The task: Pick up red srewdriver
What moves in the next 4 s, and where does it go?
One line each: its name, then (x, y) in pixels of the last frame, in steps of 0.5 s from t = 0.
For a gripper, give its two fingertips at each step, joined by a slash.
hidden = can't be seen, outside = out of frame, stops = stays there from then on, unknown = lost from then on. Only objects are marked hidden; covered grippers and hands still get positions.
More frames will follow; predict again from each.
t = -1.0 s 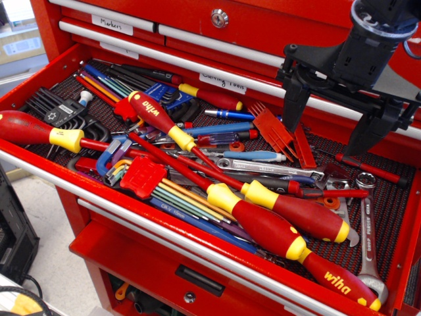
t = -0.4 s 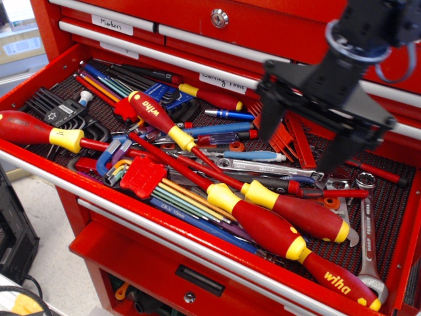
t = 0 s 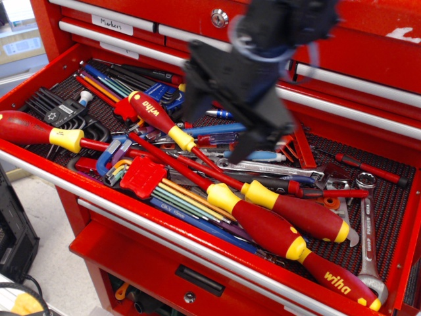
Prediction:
large red and yellow screwdriver: (67, 139) (67, 139) (67, 139) (67, 139) (67, 139) (68, 139) (75, 140) (66, 128) (45, 99)
black robot gripper: (185, 121)/(234, 163) (102, 121)/(121, 165) (73, 116)/(72, 160) (58, 116)/(49, 159) (55, 121)/(46, 158) (56, 126)/(46, 155) (59, 130)/(53, 154) (46, 115)/(39, 137) (8, 71)/(2, 91)

